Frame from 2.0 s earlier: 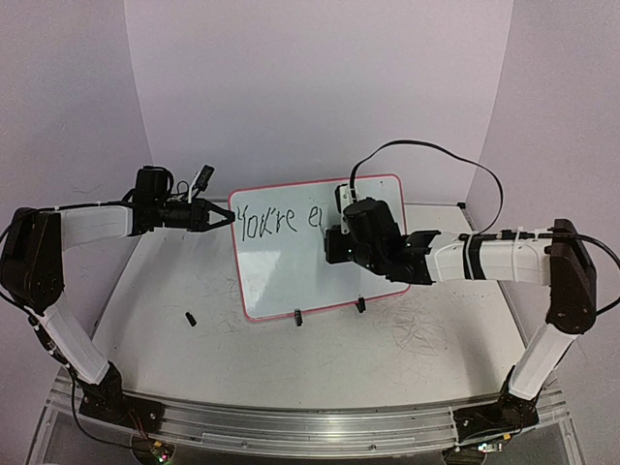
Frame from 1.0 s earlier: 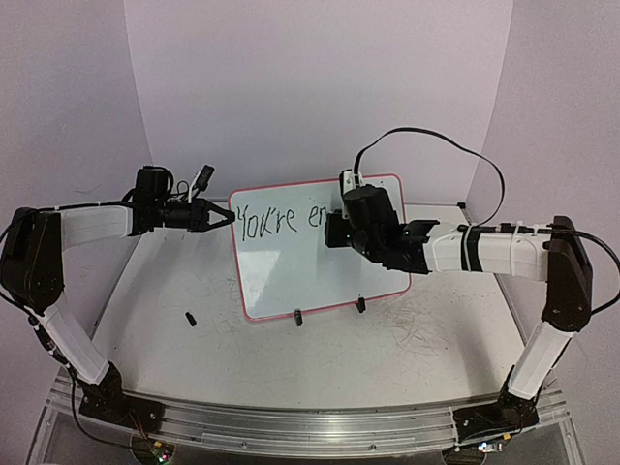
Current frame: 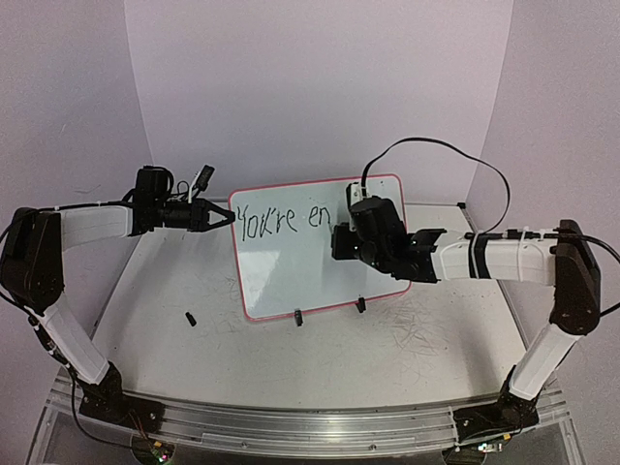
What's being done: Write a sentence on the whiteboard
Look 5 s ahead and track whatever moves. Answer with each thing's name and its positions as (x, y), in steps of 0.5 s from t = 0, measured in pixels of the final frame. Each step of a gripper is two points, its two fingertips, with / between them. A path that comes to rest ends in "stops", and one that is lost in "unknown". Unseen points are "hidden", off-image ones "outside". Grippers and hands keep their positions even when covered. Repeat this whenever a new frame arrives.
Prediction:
whiteboard marker: (334, 232) (340, 223) (343, 215) (340, 217) (341, 223) (345, 230) (346, 228) (343, 218) (341, 216) (346, 215) (353, 214)
right gripper: (332, 232)/(337, 230) (339, 223)/(344, 220) (342, 215)/(347, 212) (339, 217)/(344, 214) (340, 223)/(345, 220) (344, 230)/(349, 227) (345, 227)/(350, 224) (341, 217)/(346, 214) (340, 216)/(344, 213) (344, 215)/(349, 212) (352, 214)/(356, 211)

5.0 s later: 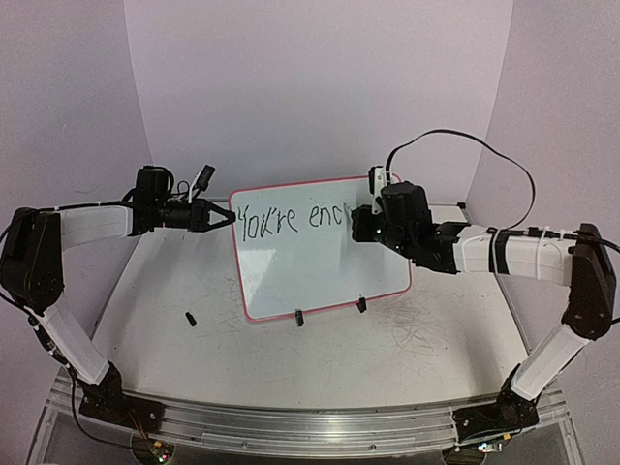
whiteboard marker: (353, 214) (351, 217) (352, 224) (355, 228) (355, 223) (354, 216) (355, 216) (359, 225) (365, 223) (367, 217) (365, 214)
right gripper: (352, 214)/(356, 211) (350, 217)/(355, 214) (351, 224)/(356, 221) (354, 228)/(358, 225) (354, 223)/(358, 220) (353, 216)/(358, 213) (354, 216)/(359, 214) (358, 225)/(363, 222) (364, 223)/(369, 220) (366, 217)/(371, 214) (364, 214)/(369, 211)

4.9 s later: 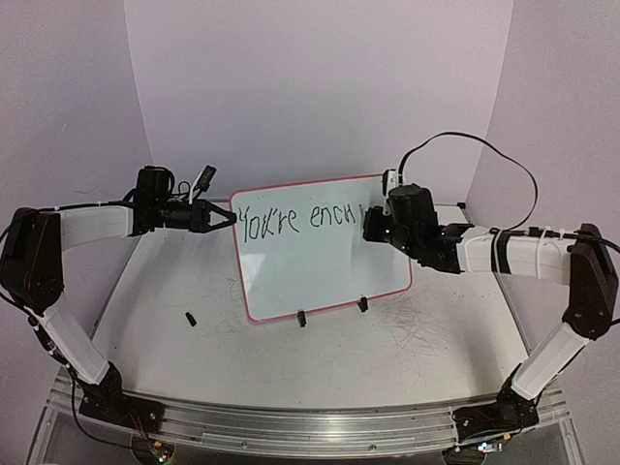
whiteboard marker: (366, 214) (362, 214) (362, 227) (364, 218) (364, 213) (365, 229) (364, 231) (369, 217) (372, 203) (370, 201) (372, 209)
right gripper: (365, 214)/(370, 211) (361, 214)/(366, 211) (361, 227)/(366, 224) (363, 218)/(367, 216) (363, 213)/(368, 210) (364, 229)/(369, 226) (363, 231)/(368, 228) (368, 217)/(373, 214) (371, 203)/(376, 201) (369, 201)/(374, 198) (371, 209)/(376, 206)

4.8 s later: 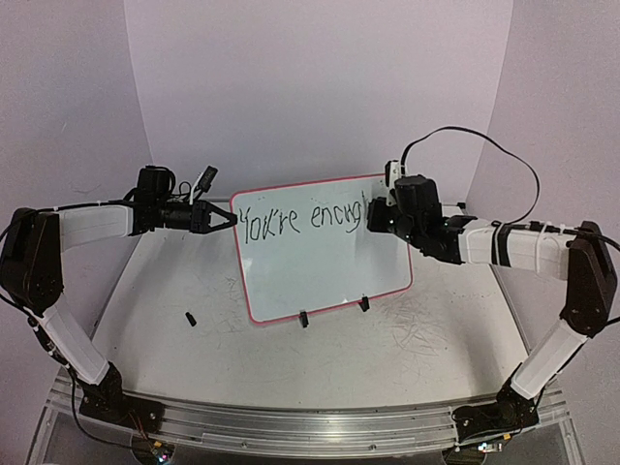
whiteboard marker: (371, 204) (373, 218) (375, 222) (373, 213) (376, 214) (385, 213) (397, 210) (391, 223) (359, 232) (330, 242) (315, 246)
left gripper: (237, 216)/(237, 221) (237, 216)/(237, 221) (238, 216)/(238, 221) (238, 216)/(238, 221) (238, 216)/(238, 221) (238, 216)/(238, 221) (239, 217)/(239, 222) (243, 223)/(243, 228) (238, 231)/(238, 237) stops
right gripper: (370, 204)/(375, 201) (372, 218)/(377, 215) (373, 222)/(378, 219) (372, 213)/(377, 210) (374, 214)/(379, 211) (382, 213)/(387, 210) (394, 211)/(399, 207) (389, 225)/(393, 221) (357, 233)/(360, 230) (328, 244)/(331, 239) (313, 248)/(316, 243)

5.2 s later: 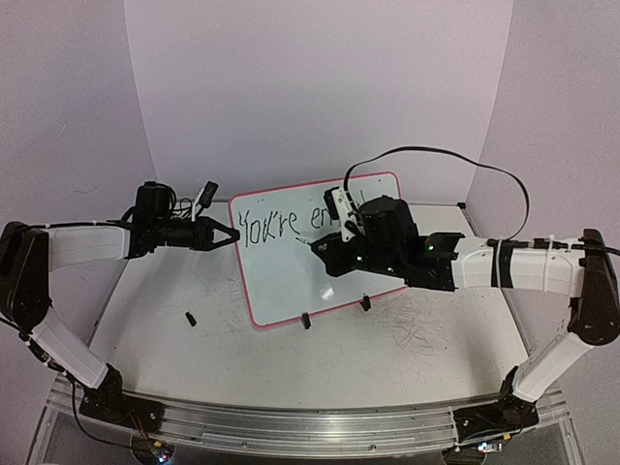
whiteboard marker: (313, 246) (303, 249) (289, 254) (285, 255) (337, 231) (380, 215) (389, 216) (388, 221) (387, 220) (391, 214) (389, 204)
right gripper: (311, 248)/(314, 243) (300, 251)/(303, 247) (287, 256)/(290, 251) (283, 257)/(286, 252) (334, 232)/(338, 228) (377, 216)/(381, 212) (387, 217)/(391, 213) (387, 221)/(391, 217) (385, 220)/(389, 216) (388, 215)/(393, 211) (387, 206)/(391, 202)

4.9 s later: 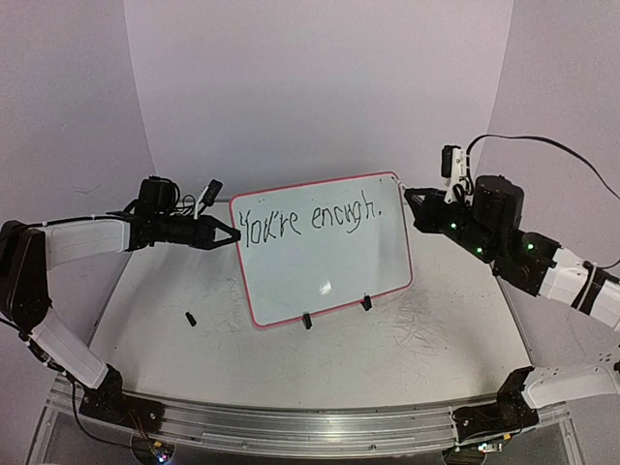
whiteboard marker: (407, 192) (320, 253) (272, 285) (277, 281) (274, 281) (269, 281) (268, 284) (270, 292) (273, 287) (274, 282) (274, 278)
right gripper: (404, 194)/(409, 190) (317, 254)/(321, 250) (268, 286)/(272, 283) (274, 282)/(278, 278) (271, 282)/(276, 278) (266, 282)/(271, 278) (266, 285)/(270, 282) (268, 293)/(272, 289) (271, 288)/(275, 284) (271, 283)/(276, 279) (271, 279)/(275, 275)

